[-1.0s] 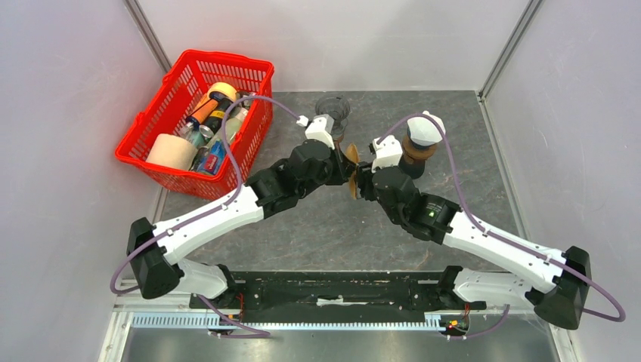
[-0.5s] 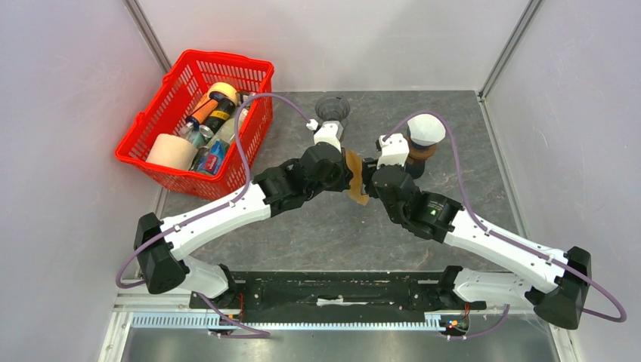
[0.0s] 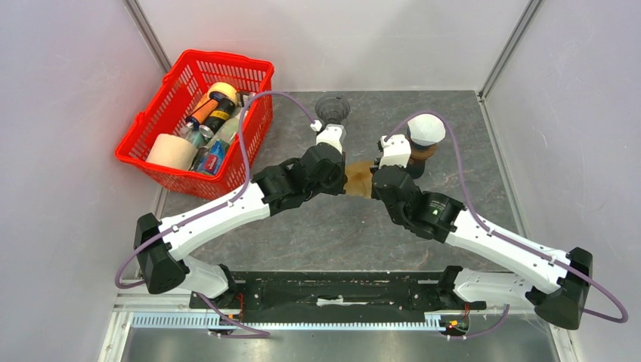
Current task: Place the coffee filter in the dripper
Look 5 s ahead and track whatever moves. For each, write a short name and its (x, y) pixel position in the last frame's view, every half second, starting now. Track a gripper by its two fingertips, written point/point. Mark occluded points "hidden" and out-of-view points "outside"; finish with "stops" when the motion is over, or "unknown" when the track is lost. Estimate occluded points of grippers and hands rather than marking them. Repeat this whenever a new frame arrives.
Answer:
brown paper coffee filter: (359, 179) (359, 186) (357, 190) (360, 197) (358, 191) (344, 136) (339, 106) (338, 105) stops
robot's left gripper: (346, 179)/(346, 179) (343, 183)/(343, 183) (344, 188)/(353, 192) (349, 188)/(351, 189) (352, 182)/(352, 182) (328, 118)/(328, 118) (330, 100)/(330, 100) (321, 103)/(321, 103) (312, 105)/(327, 100) (288, 112)/(313, 105) (238, 184)/(263, 175)
robot's right gripper: (376, 172)/(377, 172) (374, 182)/(375, 182) (367, 186)/(368, 186) (369, 191)/(370, 190) (360, 182)/(389, 174) (403, 163)/(435, 167) (410, 167)/(442, 173) (411, 167)/(444, 173) (411, 166)/(444, 172) (386, 130)/(420, 135) (334, 96)/(362, 95)

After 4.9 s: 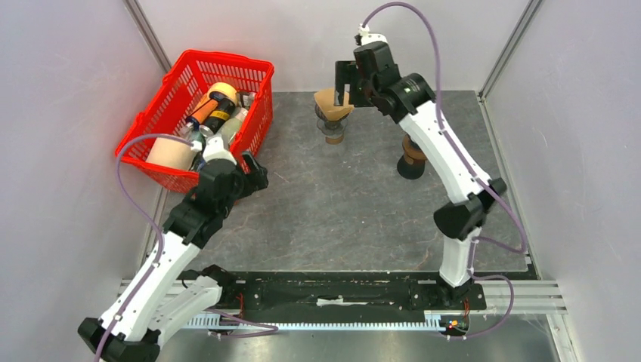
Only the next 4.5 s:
robot's left gripper: (239, 178)/(265, 169) (238, 194)/(263, 185) stops
robot's right gripper: (338, 96)/(368, 95) (332, 95)/(342, 93) (328, 102)/(334, 101) (327, 108)/(333, 106) (327, 107)/(333, 106) (326, 105)/(334, 103) (322, 97)/(340, 92) (338, 85)/(367, 80) (479, 126)/(505, 145) (477, 174)/(500, 197)

